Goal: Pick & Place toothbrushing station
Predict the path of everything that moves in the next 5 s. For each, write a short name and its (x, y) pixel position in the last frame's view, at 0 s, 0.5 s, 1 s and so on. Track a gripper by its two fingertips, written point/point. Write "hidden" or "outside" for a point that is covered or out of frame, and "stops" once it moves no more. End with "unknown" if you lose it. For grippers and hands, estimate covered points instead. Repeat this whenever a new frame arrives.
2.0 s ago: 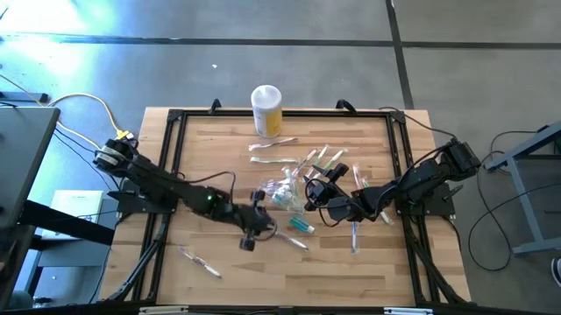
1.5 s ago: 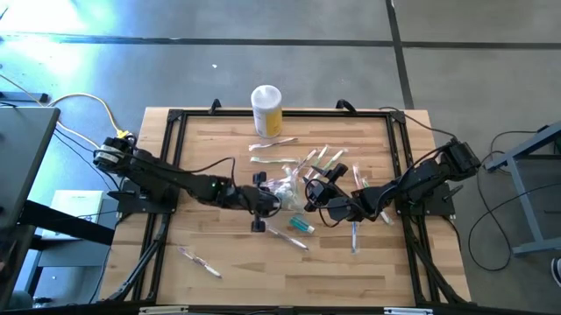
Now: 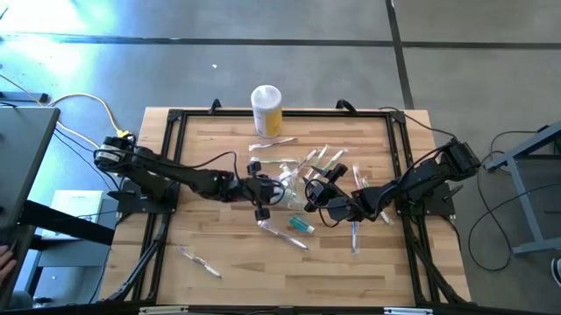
robot's left gripper: (279, 186)/(280, 191) (282, 190)/(282, 195) (281, 188)/(283, 197) (283, 186)/(285, 197) (270, 197)/(271, 209) (236, 219)/(235, 231) (243, 228)/(240, 239) (246, 228)/(242, 239) (240, 236)/(234, 246) (233, 235)/(227, 245) (233, 237)/(227, 248)
robot's right gripper: (304, 177)/(311, 167) (303, 177)/(310, 167) (303, 177)/(310, 167) (303, 177)/(311, 167) (308, 185)/(315, 175) (320, 254)/(317, 241) (320, 252)/(318, 239) (316, 244)/(315, 232) (310, 234)/(314, 223) (305, 232)/(309, 222) (305, 228)/(308, 223)

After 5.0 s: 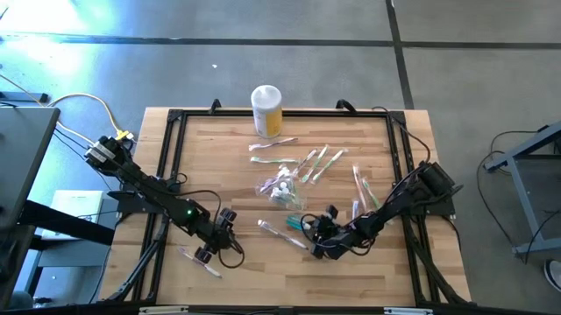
teal toothpaste tube: (299, 224) (293, 214) (287, 204) (284, 197) (285, 197) (285, 196) hidden hidden hidden hidden hidden
robot's right gripper: (305, 228)/(308, 223) (298, 233)/(300, 228) (290, 211)/(292, 206) (300, 204)/(303, 200) (301, 206)/(304, 202) (297, 205)/(300, 201) (298, 202)/(302, 198) (299, 198)/(303, 194) (293, 202)/(297, 197) (298, 200)/(302, 196) (288, 201)/(293, 196)

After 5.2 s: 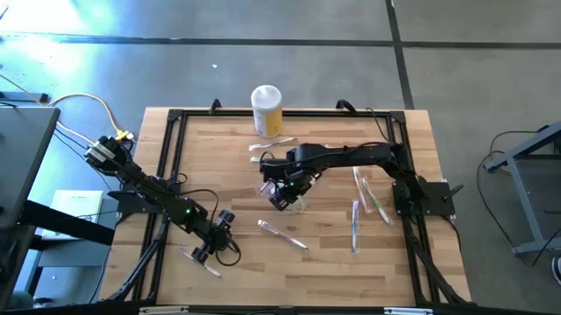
wrapped lavender toothbrush: (283, 234) (283, 234) (283, 234) (283, 234) (283, 234) (283, 234) (283, 234) (283, 234) (283, 234) (288, 228) (296, 219)
robot's right gripper: (291, 199)/(296, 195) (294, 197)/(298, 193) (287, 197)/(295, 191) (290, 221)/(297, 215) (276, 227)/(279, 219) (284, 234)/(286, 226) (283, 238)/(285, 231) (286, 242)/(288, 234) (289, 236)/(290, 235) (294, 233)/(294, 232) (300, 214)/(300, 214)

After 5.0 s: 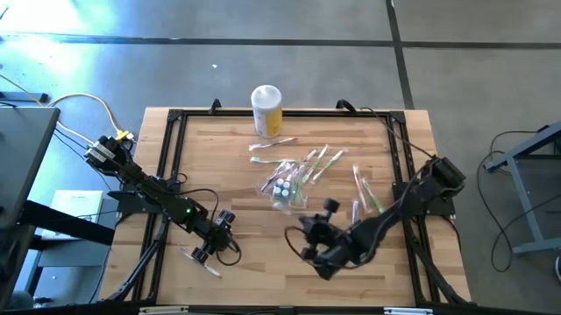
wrapped lavender toothbrush: (296, 219) (299, 199) (287, 193) (287, 184) (290, 182) (294, 180) stops
robot's right gripper: (300, 214)/(300, 214) (308, 194)/(309, 194) (285, 197)/(285, 196) (292, 186)/(293, 186) (295, 188)/(295, 187) (294, 192)/(296, 189) (297, 202)/(304, 189) (331, 234)/(335, 228) (355, 254)/(361, 253) (366, 253)/(370, 253) (362, 228)/(365, 228)

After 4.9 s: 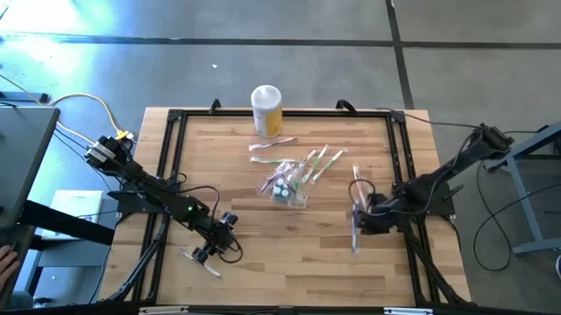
wrapped blue toothbrush: (354, 227) (354, 227) (354, 227) (354, 227) (354, 227) (354, 227) (354, 227) (355, 226) (356, 223) (340, 220) (319, 221)
robot's left gripper: (231, 244)/(224, 254) (232, 245)/(225, 254) (232, 244)/(225, 254) (233, 244)/(226, 253) (233, 244)/(226, 254) (233, 244)/(226, 253) (233, 244)/(225, 254) (233, 244)/(226, 253) (234, 245)/(227, 254) (237, 246)/(229, 255) (251, 247)/(243, 257)
robot's right gripper: (361, 235)/(365, 235) (342, 196)/(344, 194) (329, 192)/(331, 190) (324, 206)/(329, 198) (341, 248)/(349, 243) (351, 232)/(362, 231) (350, 216)/(362, 215) (352, 217)/(364, 215) (354, 214)/(360, 212) (343, 209)/(344, 209) (314, 227)/(314, 227)

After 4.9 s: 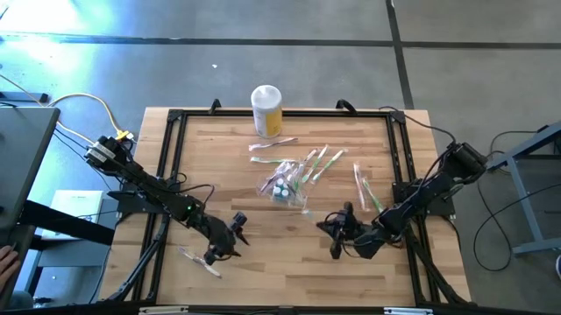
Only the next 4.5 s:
wrapped blue toothbrush: (319, 223) (318, 215) (313, 213) (305, 216) (298, 217) (294, 217) (290, 218) (284, 205) (274, 181) (269, 170)
robot's left gripper: (249, 247)/(241, 256) (269, 236)/(264, 250) (278, 223)/(274, 239) (284, 208)/(284, 224) (286, 216)/(284, 232) (287, 216)/(285, 231) (288, 221)/(287, 223) (286, 215)/(286, 216) (270, 183)/(271, 184) (272, 164)/(272, 164)
robot's right gripper: (316, 224)/(317, 224) (306, 225)/(306, 225) (312, 221)/(312, 221) (307, 222)/(307, 222) (289, 222)/(289, 222) (286, 225)/(286, 224) (288, 226)/(288, 226) (288, 228)/(287, 214) (304, 204)/(312, 189) (310, 211)/(318, 196)

